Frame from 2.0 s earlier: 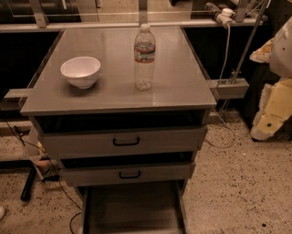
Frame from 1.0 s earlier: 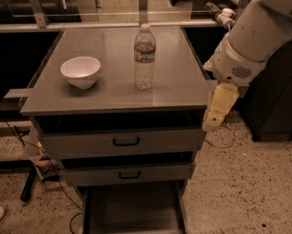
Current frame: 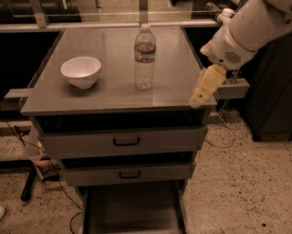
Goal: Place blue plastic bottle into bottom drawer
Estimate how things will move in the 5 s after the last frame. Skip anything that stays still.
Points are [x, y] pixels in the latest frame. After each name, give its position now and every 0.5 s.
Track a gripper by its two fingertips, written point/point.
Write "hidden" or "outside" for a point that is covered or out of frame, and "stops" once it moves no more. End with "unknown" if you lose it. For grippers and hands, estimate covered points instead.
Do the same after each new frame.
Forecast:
clear plastic water bottle: [145, 58] [145, 58] [145, 58] [145, 58] [145, 58] [142, 57] [139, 55] [134, 58] [133, 61] [133, 66] [136, 67]
gripper with yellow fingers: [194, 105]/[193, 94] [177, 89]/[177, 80] [159, 82]/[159, 72] [154, 79]/[154, 69] [149, 75]/[150, 65] [137, 63]/[139, 53] [133, 57]/[136, 47] [134, 53]/[136, 46] [136, 48]/[136, 44] [138, 45]/[138, 44] [138, 46]/[138, 44]

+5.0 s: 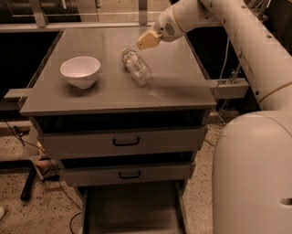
clear plastic water bottle: [136, 67] [134, 67] [135, 67] [136, 67] [136, 67] [135, 67] [136, 67] [134, 66] [133, 65] [135, 62] [138, 58]
gripper with yellow fingers: [138, 46]/[138, 44] [135, 50]/[135, 45] [133, 55]/[135, 47] [132, 60]/[134, 50] [130, 66]/[132, 55] [128, 71]/[130, 60] [123, 74]/[126, 61] [125, 72]/[128, 62] [128, 71]/[130, 63] [132, 69]/[135, 60] [137, 66]/[139, 57]

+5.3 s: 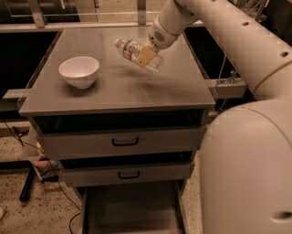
clear plastic water bottle: [140, 55] [148, 67] [156, 80] [154, 77] [158, 83] [161, 101] [162, 112] [164, 136] [166, 160] [166, 171] [161, 187]
gripper with yellow fingers: [140, 64]/[142, 56] [148, 77]/[150, 68] [155, 89]/[157, 80] [154, 87]/[156, 77] [157, 93]/[159, 83] [159, 112]/[161, 101] [159, 124]/[162, 113] [160, 149]/[163, 138] [162, 175]/[164, 163] [162, 185]/[165, 173] [156, 200]/[159, 189]

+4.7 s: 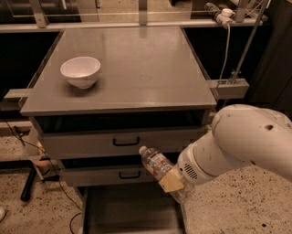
clear plastic water bottle: [166, 175] [159, 194] [154, 205] [149, 216] [146, 220] [145, 220] [144, 223] [144, 220] [145, 220] [141, 220] [138, 218]
gripper with yellow fingers: [162, 188]/[165, 176] [154, 206]/[157, 195] [148, 216]/[152, 206] [143, 226]/[147, 216] [141, 229]/[144, 220] [139, 228]/[142, 219] [138, 231]/[141, 223] [139, 227]/[142, 219] [139, 226]/[141, 218] [136, 224]/[138, 218] [133, 222]/[135, 215]

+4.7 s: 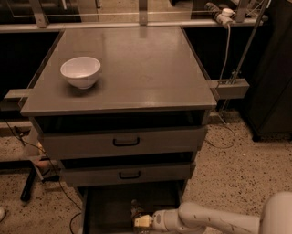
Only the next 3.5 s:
clear plastic water bottle: [140, 219] [137, 217] [134, 215] [133, 216] stops
gripper with yellow fingers: [135, 223]/[137, 217] [132, 221]/[134, 215] [130, 218]/[131, 212] [129, 219]/[131, 213] stops

